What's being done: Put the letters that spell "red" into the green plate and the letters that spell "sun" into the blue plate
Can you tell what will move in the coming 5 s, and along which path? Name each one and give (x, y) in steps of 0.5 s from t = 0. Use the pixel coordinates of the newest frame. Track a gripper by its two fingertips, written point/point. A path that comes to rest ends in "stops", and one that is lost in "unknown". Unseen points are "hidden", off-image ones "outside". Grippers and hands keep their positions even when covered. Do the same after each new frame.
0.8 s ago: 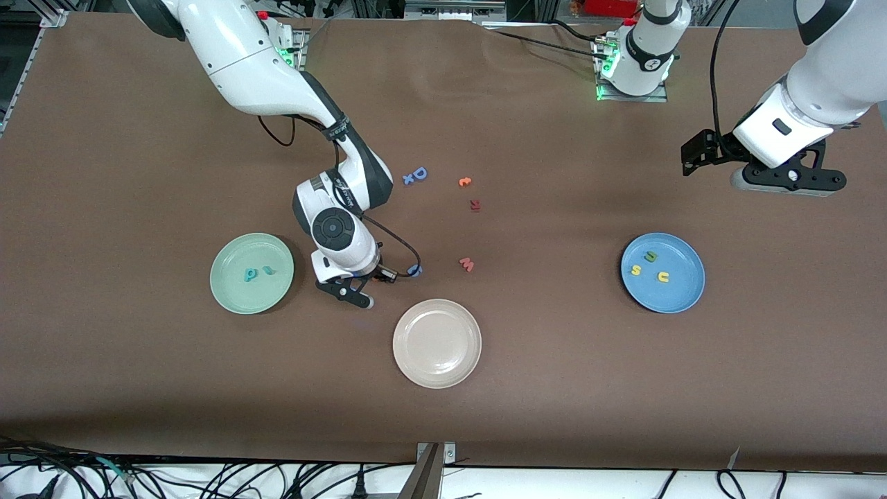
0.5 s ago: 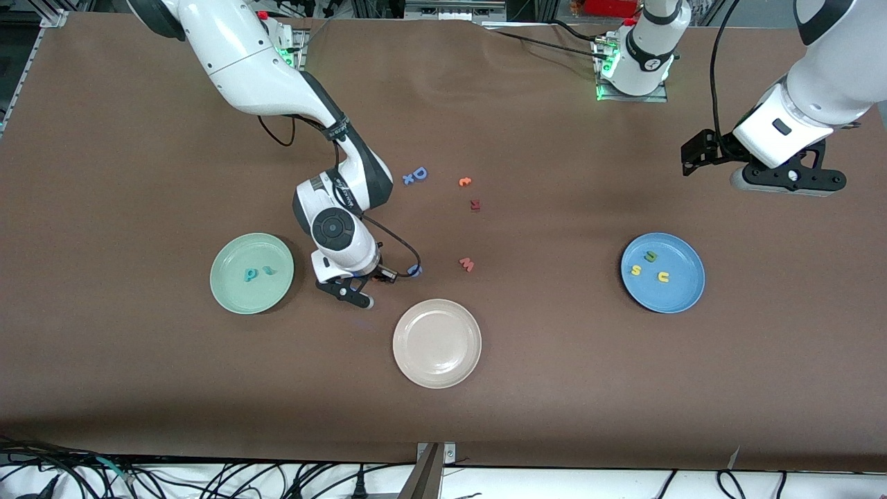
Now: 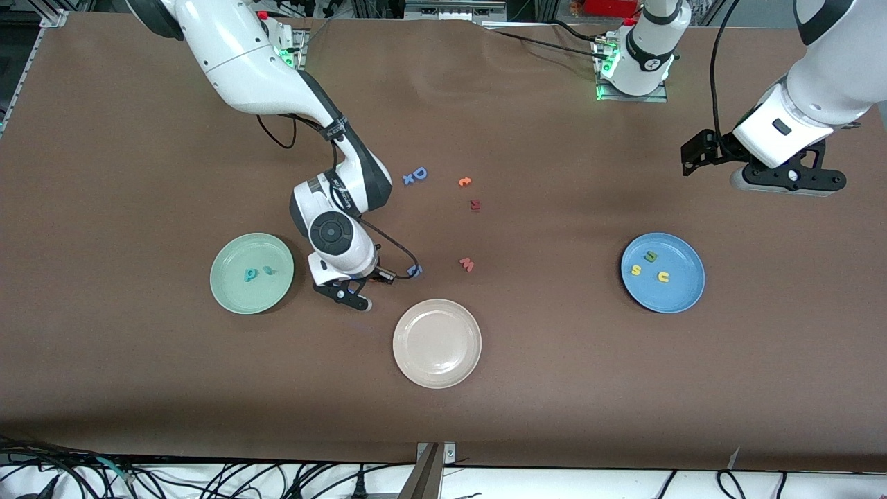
robot's right gripper: (369, 273)/(379, 278) (339, 280)/(351, 283) (291, 283)/(303, 286) (236, 284)/(248, 285) (218, 282)/(230, 283) (211, 282)/(238, 284) (200, 281)/(241, 283) (193, 263)/(235, 265) (186, 240)/(230, 242) (157, 199)/(200, 202) (124, 161)/(171, 164)

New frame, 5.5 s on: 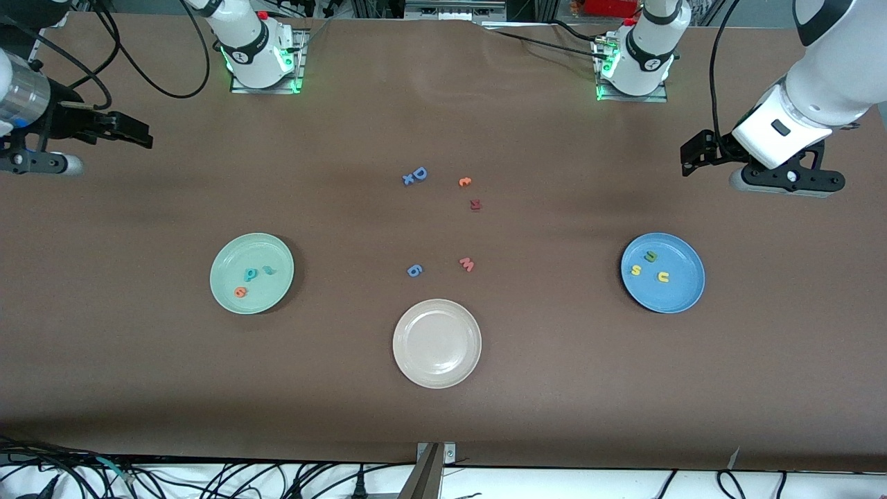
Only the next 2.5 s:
robot's right gripper: (98, 140)/(149, 144) (85, 144)/(136, 147) (83, 152)/(136, 155) (81, 155)/(134, 157) stops

